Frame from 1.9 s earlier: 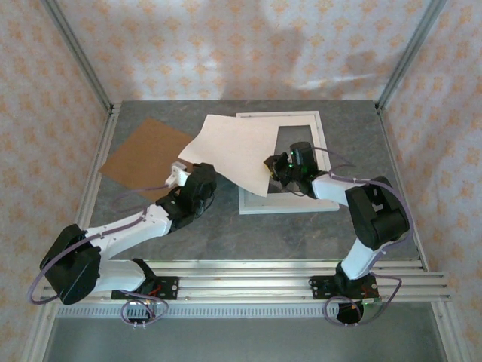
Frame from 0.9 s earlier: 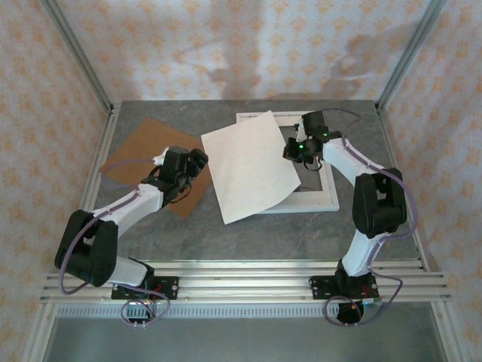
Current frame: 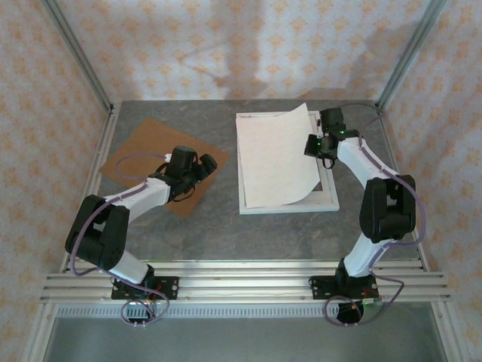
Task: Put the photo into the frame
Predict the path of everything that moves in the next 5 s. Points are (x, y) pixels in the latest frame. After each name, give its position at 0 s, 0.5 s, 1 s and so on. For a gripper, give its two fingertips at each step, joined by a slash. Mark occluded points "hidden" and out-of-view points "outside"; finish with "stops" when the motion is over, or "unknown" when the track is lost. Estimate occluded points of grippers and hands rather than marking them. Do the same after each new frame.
white photo sheet: (277, 158) (279, 158) (279, 159) (277, 158) (281, 159) (283, 159) (283, 159) (283, 159) (285, 158) stops
robot's left gripper: (193, 179)/(211, 164) (196, 179)/(214, 163) (197, 178)/(215, 163) (197, 178)/(215, 163) (196, 178)/(214, 163) (175, 174)/(194, 159) (154, 188)/(173, 170) (168, 193)/(184, 175) (163, 203)/(181, 186) (141, 202)/(160, 183) (145, 207)/(162, 188)
robot's right gripper: (312, 150)/(312, 150) (313, 151)/(313, 151) (314, 155)/(314, 155) (308, 151)/(308, 151) (306, 150)/(326, 155) (299, 142)/(323, 149) (235, 147)/(259, 149) (210, 143)/(230, 145) (209, 147)/(230, 149) (210, 157)/(230, 156) (207, 164)/(225, 161)

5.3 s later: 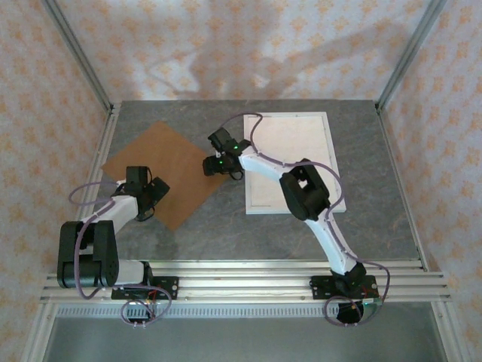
brown backing board: (166, 171) (171, 169) (182, 167) (194, 166) (207, 165) (209, 163) (208, 161) (207, 159) (207, 158) (249, 118) (330, 92)
robot's left gripper: (146, 206)/(163, 188) (149, 205)/(165, 189) (156, 201)/(172, 186) (170, 192)/(187, 177) (175, 187)/(195, 174) (178, 188)/(197, 175) (176, 188)/(195, 175) (176, 184)/(195, 171) (177, 184)/(195, 171) (178, 173)/(198, 162) (221, 162)/(241, 157)
robot's right gripper: (207, 171)/(224, 169) (212, 175)/(229, 174) (220, 174)/(237, 173) (236, 184)/(257, 182) (240, 165)/(261, 164) (244, 166)/(257, 167) (246, 168)/(254, 169) (240, 160)/(246, 162) (240, 163)/(241, 163) (277, 132)/(277, 133) (344, 120)/(344, 120)

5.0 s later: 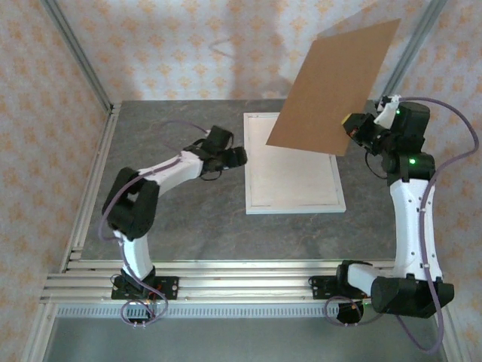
white photo sheet: (290, 159) (290, 159) (287, 159) (285, 159) (283, 159) (259, 162) stops
white picture frame: (290, 161) (290, 161) (287, 160) (285, 160) (283, 161) (259, 164) stops
brown backing board: (330, 92) (332, 102) (324, 104) (319, 105) (317, 107) (292, 109) (271, 131) (259, 150) (258, 155) stops
robot's left gripper: (222, 162)/(241, 157) (239, 171)/(253, 169) (230, 168)/(239, 166) (234, 165)/(249, 162) (239, 168)/(245, 166) (210, 172)/(218, 169) (184, 161)/(197, 153) (193, 174)/(204, 165) (198, 177)/(209, 168) (206, 180)/(218, 172) (210, 182)/(222, 174)
robot's right gripper: (345, 120)/(345, 120) (347, 128)/(347, 129) (341, 129)/(342, 129) (339, 129)/(340, 130) (338, 131)/(338, 131) (316, 132)/(317, 132) (293, 155)/(293, 155) (287, 163)/(287, 163) (291, 163)/(291, 163) (290, 166)/(290, 166) (286, 168)/(286, 168)

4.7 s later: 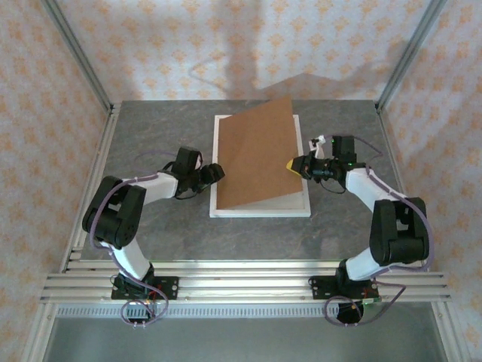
robot's left gripper: (211, 182)/(222, 174) (210, 182)/(222, 174) (209, 181)/(221, 172) (210, 179)/(221, 171) (210, 179)/(221, 171) (210, 179)/(221, 171) (212, 180)/(223, 172) (204, 175)/(217, 168) (203, 180)/(217, 173) (200, 177)/(215, 171) (207, 163)/(222, 159)
robot's right gripper: (288, 167)/(288, 167) (287, 170)/(287, 170) (288, 173)/(290, 173) (289, 170)/(294, 172) (290, 174)/(297, 175) (291, 176)/(298, 177) (291, 177)/(302, 178) (298, 170)/(314, 172) (295, 181)/(311, 184) (295, 176)/(311, 179) (292, 159)/(304, 162)

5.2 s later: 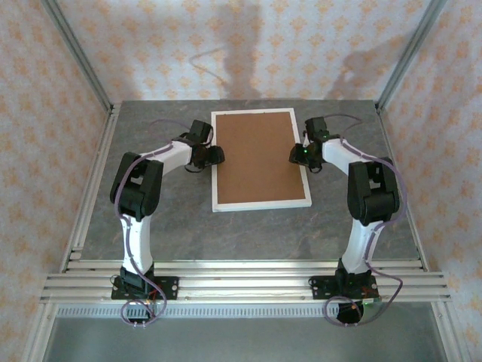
white picture frame: (257, 158) (256, 169) stops
brown backing board: (257, 157) (256, 168) (256, 173) stops
robot's left gripper: (210, 162)/(221, 159) (212, 171)/(220, 169) (203, 164)/(219, 160) (203, 151)/(216, 148) (207, 151)/(215, 149) stops
robot's right gripper: (293, 160)/(302, 162) (295, 171)/(303, 173) (297, 161)/(306, 164) (296, 145)/(304, 147) (297, 140)/(305, 142) (294, 140)/(302, 142) (288, 140)/(303, 142) (287, 141)/(302, 143) (296, 140)/(311, 143) (299, 160)/(315, 164) (300, 167)/(315, 170)

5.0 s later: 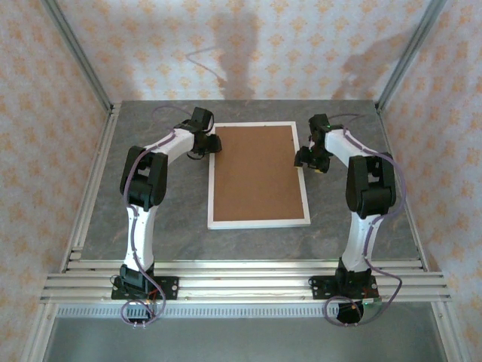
robot's right gripper: (300, 167)/(315, 170) (295, 168)/(311, 171) (290, 168)/(305, 172) (299, 164)/(316, 168) (298, 172)/(314, 177) (299, 171)/(315, 175) (300, 171)/(316, 175) (299, 169)/(315, 173) (294, 170)/(310, 174) (290, 170)/(306, 175) (288, 170)/(304, 176)

